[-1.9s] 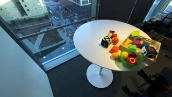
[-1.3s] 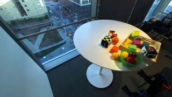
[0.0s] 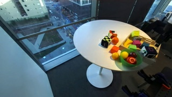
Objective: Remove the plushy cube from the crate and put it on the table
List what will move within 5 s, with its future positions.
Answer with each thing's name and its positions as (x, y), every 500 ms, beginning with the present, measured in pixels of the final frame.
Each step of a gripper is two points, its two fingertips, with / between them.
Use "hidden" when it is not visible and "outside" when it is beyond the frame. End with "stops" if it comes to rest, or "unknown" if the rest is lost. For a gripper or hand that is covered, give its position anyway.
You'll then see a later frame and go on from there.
black and white plush cube: (149, 52) (149, 52) (149, 52) (149, 52) (149, 52) (149, 52) (148, 51) (147, 51) stops
gripper: (165, 42)/(157, 47) (164, 43)/(156, 47) (162, 44)/(154, 48) (158, 46)/(150, 49) (155, 48)/(147, 51) (154, 49)/(146, 52) (151, 49)/(148, 50) (151, 46)/(150, 47) (150, 42)/(150, 42) (152, 41)/(148, 43) (157, 40)/(148, 43)

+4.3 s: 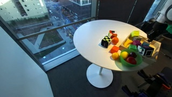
black and white plush cube: (146, 51) (146, 51) (146, 51) (146, 51) (146, 51) (146, 51) (146, 51) (146, 51) (145, 51) (145, 49) (143, 44)
gripper: (150, 41)/(149, 42) (155, 40)/(148, 43) (158, 41)/(148, 44) (158, 43)/(148, 45) (156, 45)/(147, 46) (154, 46)/(145, 47) (153, 47)/(144, 48) (152, 48)/(143, 49) (151, 48)/(142, 50) (148, 49)/(144, 50) (148, 45)/(146, 45)

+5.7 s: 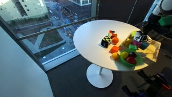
black and white plush cube: (141, 36) (136, 33) (132, 32) (130, 32) (127, 32) (124, 34) (122, 35) (121, 33) stops
gripper: (144, 35)/(142, 35) (138, 31)/(137, 31) (134, 30)/(132, 31) (132, 29)/(130, 29) (129, 29)/(127, 30) (128, 29)/(124, 30) (133, 29)/(123, 30) (141, 29)/(131, 32) (152, 29)/(143, 33) (162, 26)/(155, 31) (165, 22)/(161, 27)

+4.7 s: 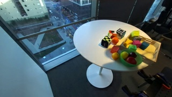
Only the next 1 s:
gripper: (164, 24)/(158, 29) (169, 20)/(165, 25) outside/(170, 21)

